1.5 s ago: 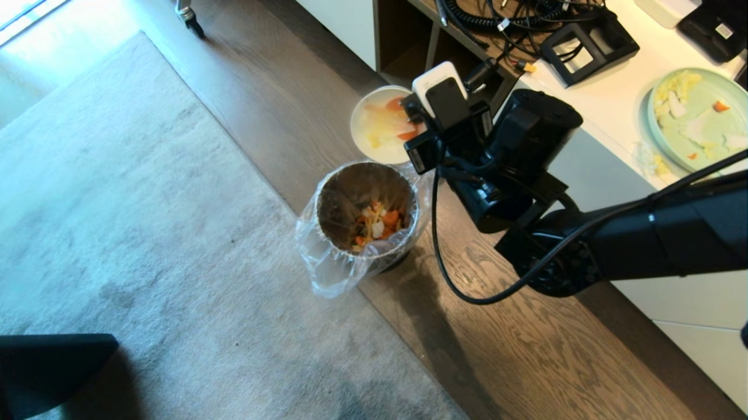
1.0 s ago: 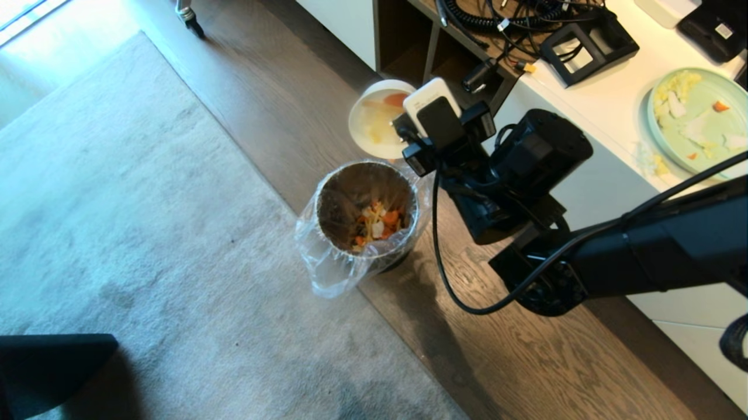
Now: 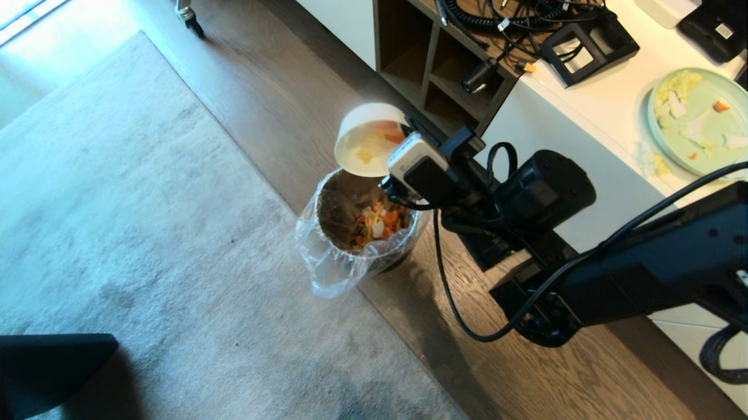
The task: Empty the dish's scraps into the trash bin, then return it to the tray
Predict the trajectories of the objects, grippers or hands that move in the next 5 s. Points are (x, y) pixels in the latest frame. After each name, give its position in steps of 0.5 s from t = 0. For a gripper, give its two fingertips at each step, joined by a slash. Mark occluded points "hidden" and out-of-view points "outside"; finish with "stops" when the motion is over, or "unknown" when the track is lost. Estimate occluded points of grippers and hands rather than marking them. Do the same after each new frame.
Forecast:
white bowl: (374, 140) (361, 129) (347, 119) (353, 115) (358, 111) (359, 106) (354, 96) (350, 81) (349, 72) (353, 76) (356, 79)
vegetable food scraps: (375, 142) (363, 143) (352, 145) (355, 139) (359, 134) (359, 130) (352, 123) (348, 113) (349, 120) (361, 161) (373, 203)
robot's right gripper: (404, 119)/(405, 117) (400, 104)/(402, 103) (379, 95)/(381, 94) (380, 95)/(381, 94) (391, 86)/(393, 84) (390, 81)/(391, 79) (388, 69)/(390, 68) (388, 49)/(390, 47) (387, 42)/(389, 40) (395, 37)/(397, 35) (394, 43)/(396, 40)

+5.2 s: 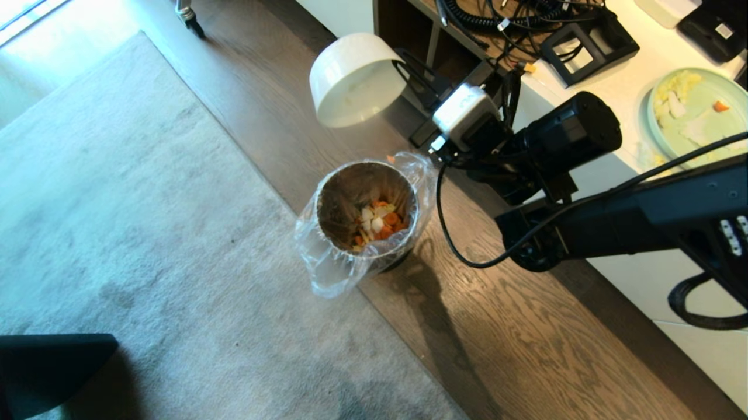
white bowl: (358, 81) (410, 105) (463, 129) (516, 158) (581, 216) (660, 294) (697, 373) (700, 408) stops
robot's right gripper: (395, 53)/(397, 50) (418, 73)/(420, 71) (482, 127)/(484, 125) (559, 140)/(561, 139) (621, 197)/(624, 196) (737, 286)/(740, 285) outside outside outside stops

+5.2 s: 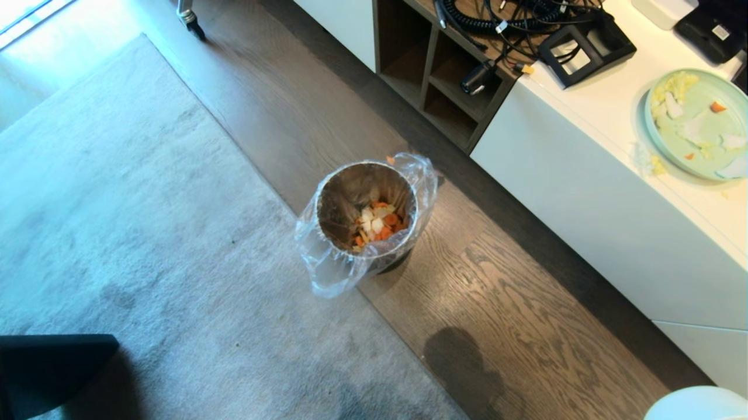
vegetable food scraps: (378, 219) (378, 230) (378, 245) (378, 261) (378, 276) (379, 293) (380, 310) (380, 319) stops

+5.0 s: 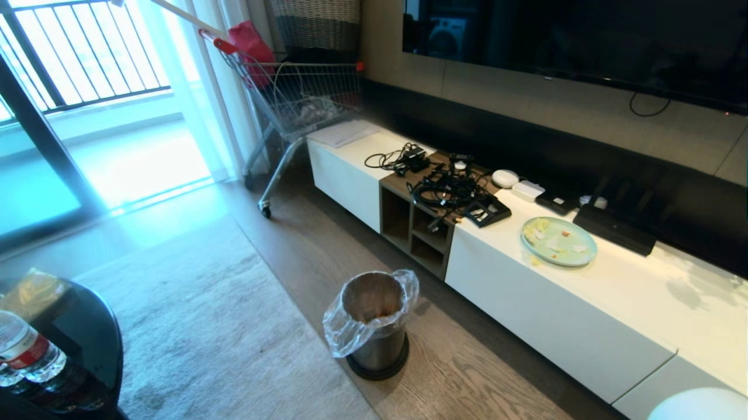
vegetable food scraps: (380, 322) (376, 300) (376, 279) (374, 262) (378, 257) (406, 258) (487, 268) (580, 296) (659, 331) (704, 353) (726, 373)

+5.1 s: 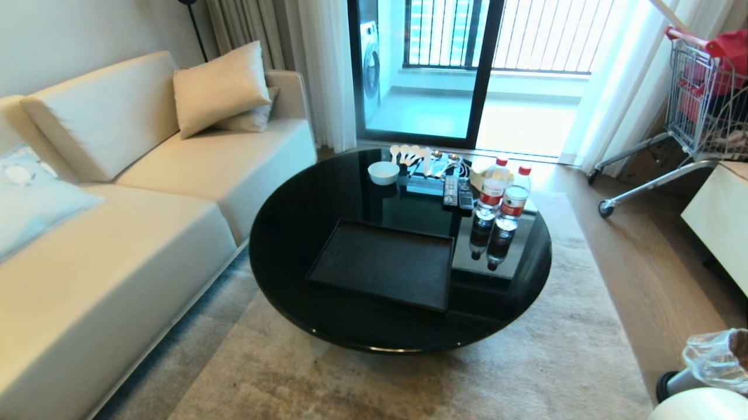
white bowl: (705, 412) (705, 412) (705, 412) (705, 412) (706, 393) (651, 349) (530, 295) (445, 286) (420, 293) (414, 298) (416, 299)
robot's right gripper: outside outside outside outside outside (706, 313)/(708, 312) (555, 268)/(557, 268) (467, 285)/(469, 285) (443, 293)/(444, 293) (439, 303)/(440, 303) (441, 300)/(442, 300)

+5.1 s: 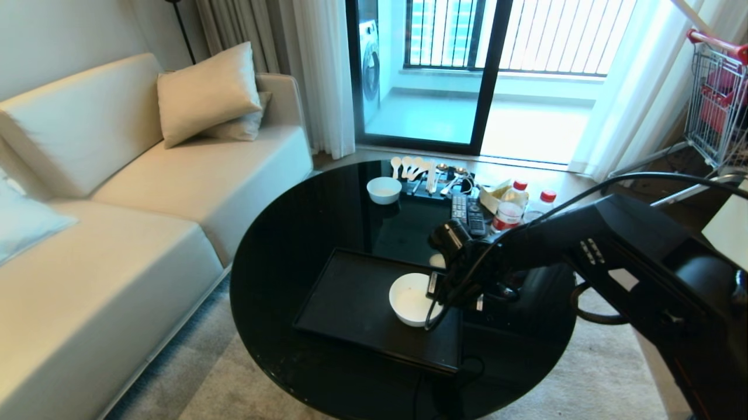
robot's right gripper: (442, 300)/(444, 301) (445, 302)/(446, 303) (435, 293)/(461, 301) (439, 272)/(479, 283) (487, 276)/(536, 286) (608, 306)/(611, 306) (722, 334)/(724, 334) outside outside outside outside

